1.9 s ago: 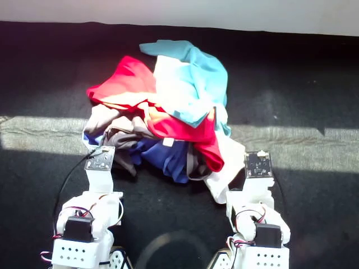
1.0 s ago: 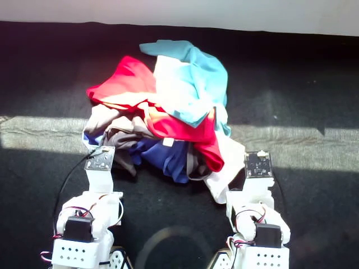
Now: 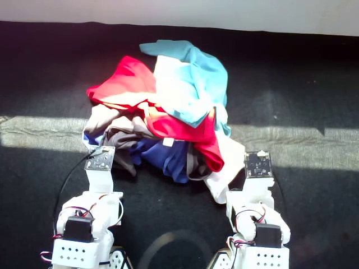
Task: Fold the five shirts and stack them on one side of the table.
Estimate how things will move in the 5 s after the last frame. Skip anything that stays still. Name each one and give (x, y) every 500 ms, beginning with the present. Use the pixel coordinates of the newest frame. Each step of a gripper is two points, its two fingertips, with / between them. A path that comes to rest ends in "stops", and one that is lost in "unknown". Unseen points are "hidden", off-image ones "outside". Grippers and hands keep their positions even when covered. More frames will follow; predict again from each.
blue printed shirt: (150, 141) (150, 141) (150, 141) (150, 141) (149, 140) (144, 137) (141, 137) (135, 138) (126, 140) (113, 141) (101, 141)
red shirt: (156, 109) (156, 109) (156, 109) (155, 108) (148, 111) hidden hidden hidden hidden hidden hidden
turquoise shirt: (194, 82) (194, 82) (194, 82) (194, 81) (182, 83) (81, 104) (43, 112) (33, 113) (33, 107) (26, 100) (16, 94)
white shirt: (206, 134) (206, 134) (206, 134) (206, 134) (198, 134) (88, 148) (47, 159) (35, 172) (33, 189) (28, 201) (24, 205)
gray shirt: (137, 134) (137, 134) (137, 134) (137, 134) (134, 137) (96, 155) (83, 158) (74, 155) (57, 151) (39, 146) (25, 143)
left gripper: (108, 182)/(112, 182) (112, 150)/(127, 149) (112, 114)/(139, 120) (143, 105)/(169, 118) (131, 110)/(140, 115) (27, 128)/(31, 131) outside outside outside (31, 143)/(46, 165) outside
right gripper: (241, 177)/(246, 177) (241, 177)/(246, 177) (243, 178)/(249, 178) (257, 156)/(264, 156) (266, 115)/(277, 115) (256, 109)/(277, 106) (206, 117)/(228, 110) (175, 124)/(193, 115) (184, 127)/(194, 122) (210, 114)/(221, 113) (254, 84)/(274, 84)

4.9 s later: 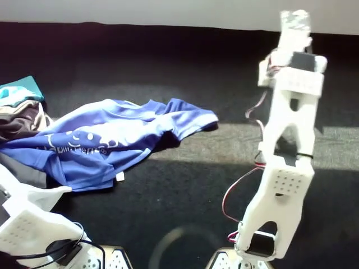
blue printed shirt: (101, 141) (103, 141) (103, 141) (156, 117) (171, 113) (178, 108) (168, 107) (163, 108) (165, 110) stops
left gripper: outside outside outside (31, 87)/(49, 98) (131, 124)/(144, 141) (146, 127)/(153, 137) (101, 107)/(105, 111) (87, 105)/(92, 113) (97, 115)/(102, 130) (106, 126)/(112, 147) (103, 122)/(109, 136)
right gripper: (266, 80)/(286, 81) (206, 98)/(227, 94) (145, 129)/(160, 119) (218, 85)/(223, 84) (249, 84)/(254, 84) (264, 85)/(269, 85) (246, 93)/(252, 93) (233, 98)/(241, 98) (232, 99)/(242, 98) stops

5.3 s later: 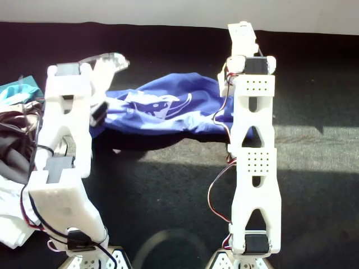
blue printed shirt: (167, 108) (165, 106) (165, 106) (163, 104) (169, 101) (192, 101) (203, 151) (211, 142) (207, 122) (192, 110) (189, 106)
left gripper: (98, 114)/(101, 118) (95, 95)/(99, 99) (96, 94)/(100, 99) (97, 90)/(101, 94) (87, 74)/(91, 78) (59, 49)/(63, 53) (54, 76)/(59, 79) (72, 73)/(77, 77) (95, 56)/(99, 60) (110, 33)/(115, 37) (114, 37)/(118, 40)
right gripper: (230, 100)/(244, 98) (242, 100)/(262, 100) (236, 127)/(252, 124) (239, 117)/(247, 116) (277, 73)/(281, 74) (343, 43)/(346, 46) (358, 92)/(358, 97) (350, 78)/(354, 81) (315, 48)/(321, 49) (267, 29)/(273, 29) (250, 39)/(256, 39)

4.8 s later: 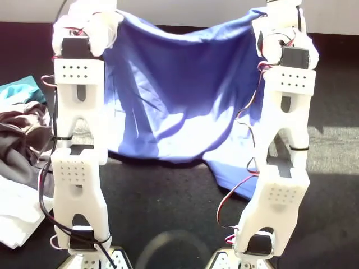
blue printed shirt: (190, 101) (188, 114) (188, 121) (187, 127) (187, 131) (188, 133) (187, 133) (186, 130) (186, 126) stops
left gripper: (113, 17)/(117, 20) (115, 66)/(119, 69) (109, 82)/(113, 86) (109, 107)/(113, 111) (110, 122)/(114, 126) (110, 123)/(114, 127) (108, 109)/(112, 114) (104, 88)/(108, 93) (108, 90)/(113, 94) (105, 83)/(113, 89) (97, 87)/(107, 98)
right gripper: (260, 17)/(266, 17) (236, 72)/(241, 71) (238, 82)/(243, 81) (246, 125)/(251, 124) (253, 148)/(258, 148) (256, 152)/(262, 151) (251, 141)/(263, 139) (246, 106)/(262, 104) (238, 99)/(247, 98) (241, 92)/(253, 90) (257, 78)/(276, 77)

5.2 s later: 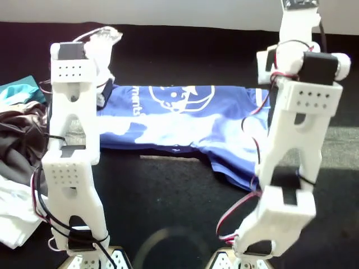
left gripper: (94, 93)/(104, 106) (92, 111)/(97, 120) (91, 119)/(95, 126) stops
right gripper: (265, 72)/(285, 71) (241, 149)/(259, 140) (234, 167)/(246, 160) (239, 152)/(244, 149) (241, 148)/(246, 146) (246, 145)/(252, 141) (238, 169)/(252, 159) (234, 183)/(246, 174) (236, 165)/(243, 159) (238, 131)/(244, 128) (236, 106)/(241, 105)

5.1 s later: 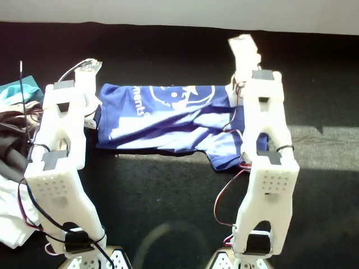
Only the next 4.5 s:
blue printed shirt: (186, 123) (186, 123) (186, 123) (185, 123) (183, 125) (182, 126) (182, 126) (182, 126) (178, 120) (174, 115)
left gripper: (91, 119)/(95, 126) (91, 119)/(95, 126) (105, 122)/(109, 127) (112, 126)/(116, 131) (108, 131)/(112, 136) (106, 134)/(110, 140) stops
right gripper: (236, 102)/(241, 100) (243, 86)/(260, 84) (209, 107)/(223, 104) (183, 120)/(193, 117) (174, 123)/(180, 120) (185, 135)/(194, 130) (218, 161)/(233, 151) (236, 166)/(245, 160) (238, 128)/(243, 125) (233, 101)/(239, 99)

